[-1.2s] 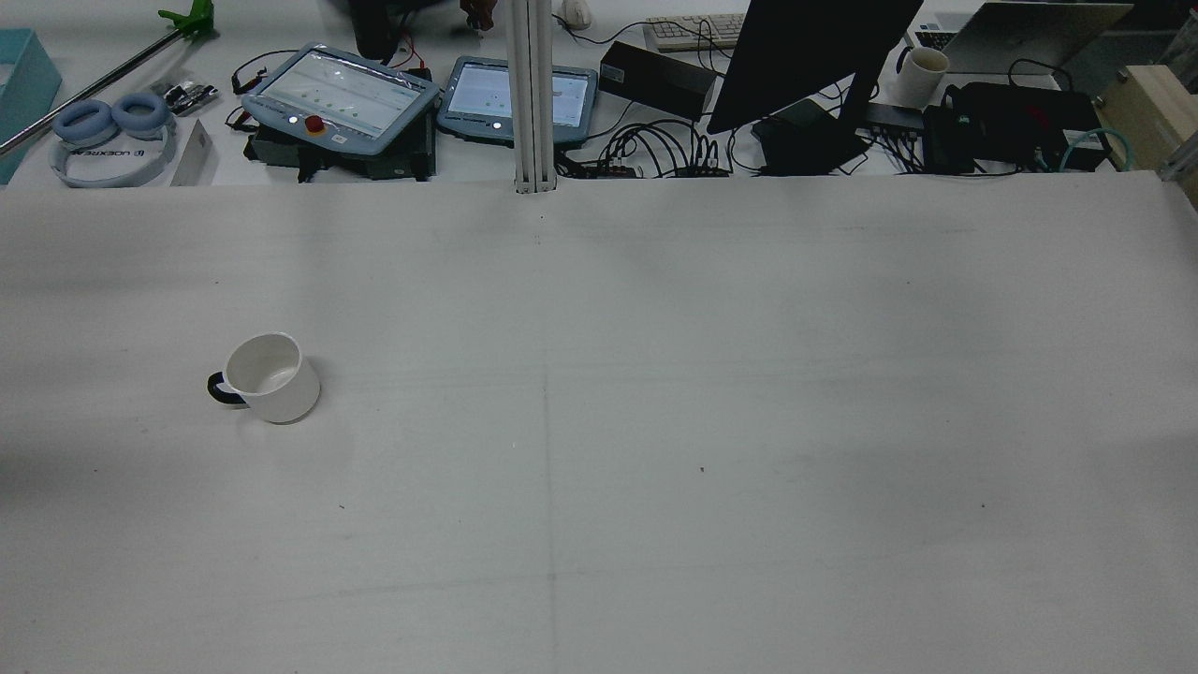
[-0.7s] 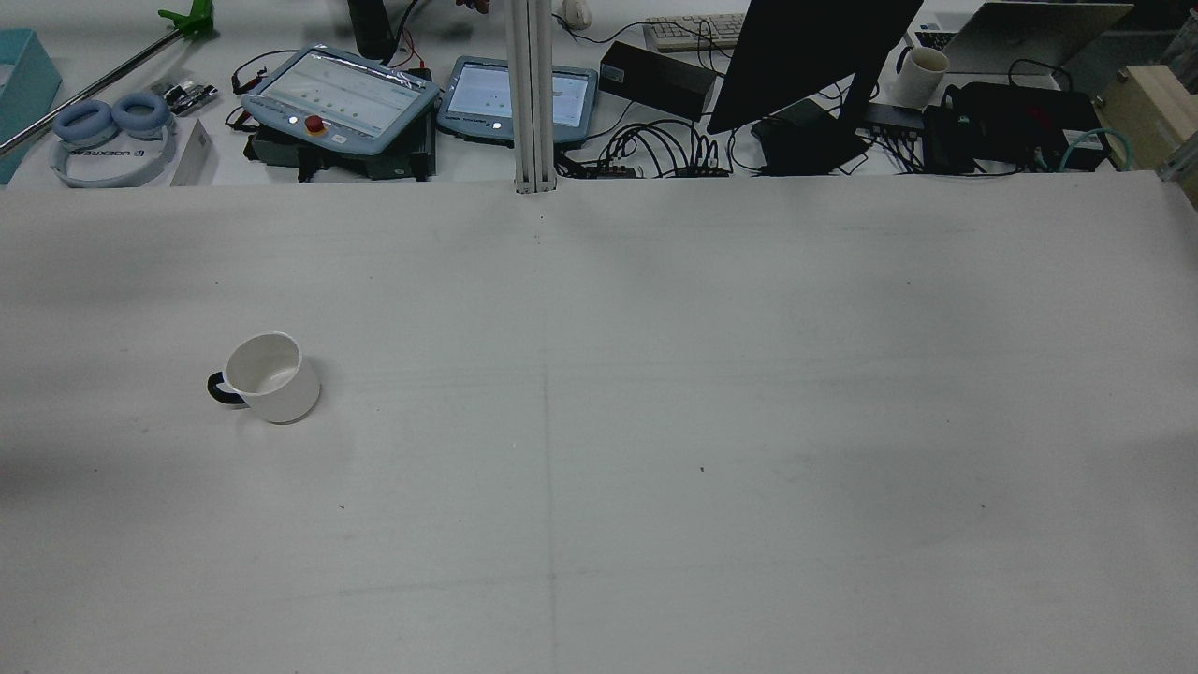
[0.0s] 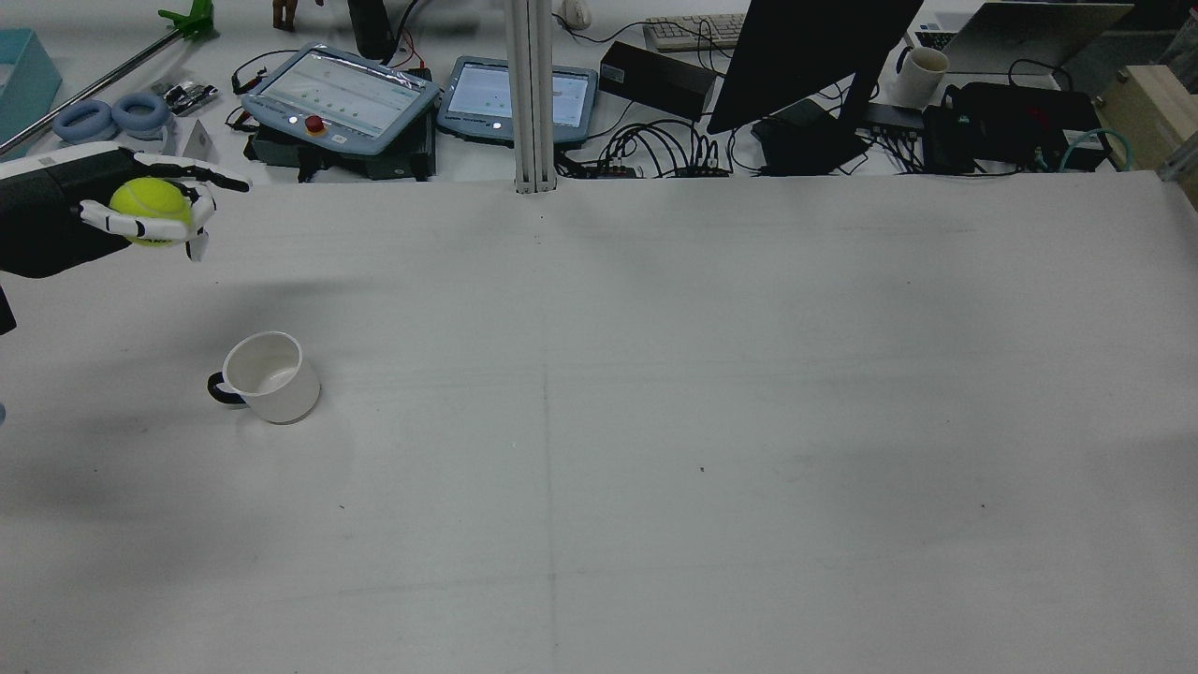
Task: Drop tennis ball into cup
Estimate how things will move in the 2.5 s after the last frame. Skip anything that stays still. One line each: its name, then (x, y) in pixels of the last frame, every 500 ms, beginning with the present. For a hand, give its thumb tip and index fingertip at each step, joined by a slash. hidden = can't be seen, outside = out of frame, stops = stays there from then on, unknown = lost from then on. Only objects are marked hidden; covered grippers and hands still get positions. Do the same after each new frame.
yellow tennis ball: (152, 212) (210, 266) (219, 274) (254, 327) (271, 376) (273, 374)
robot hand: (189, 232)/(249, 187) (245, 284)/(307, 239) (249, 282)/(311, 222) (253, 279)/(298, 197) (238, 252)/(278, 164) (215, 213)/(251, 118)

